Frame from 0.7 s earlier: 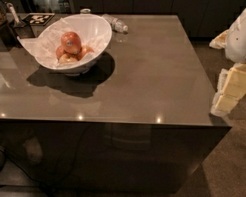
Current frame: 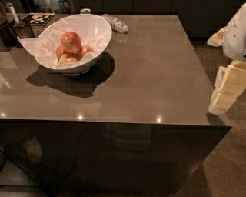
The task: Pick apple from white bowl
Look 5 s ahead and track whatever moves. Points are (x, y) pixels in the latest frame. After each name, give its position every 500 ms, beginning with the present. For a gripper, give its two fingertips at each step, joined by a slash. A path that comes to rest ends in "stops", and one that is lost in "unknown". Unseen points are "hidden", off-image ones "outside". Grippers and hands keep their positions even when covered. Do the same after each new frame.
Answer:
robot gripper: (216, 112)/(209, 43) (202, 103)/(195, 35) (189, 95)/(181, 28) (169, 81)/(163, 18) (138, 57)/(135, 0) (127, 48)/(125, 0) (117, 40)/(116, 0) (105, 31)/(106, 0) (92, 22)/(95, 0) (86, 26)/(90, 0) (81, 30)/(86, 0)

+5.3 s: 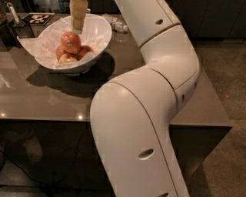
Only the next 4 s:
red apple with sticker: (71, 42) (71, 42) (71, 42) (71, 42) (72, 41) (73, 41) (73, 40) (71, 36) (66, 23)
robot gripper: (77, 33)/(82, 0) (75, 42)/(79, 8) (73, 50)/(77, 17) (70, 56)/(75, 24) (68, 54)/(75, 28) (66, 52)/(75, 32) (66, 50)/(75, 35) (64, 46)/(73, 30) (57, 34)/(67, 17)

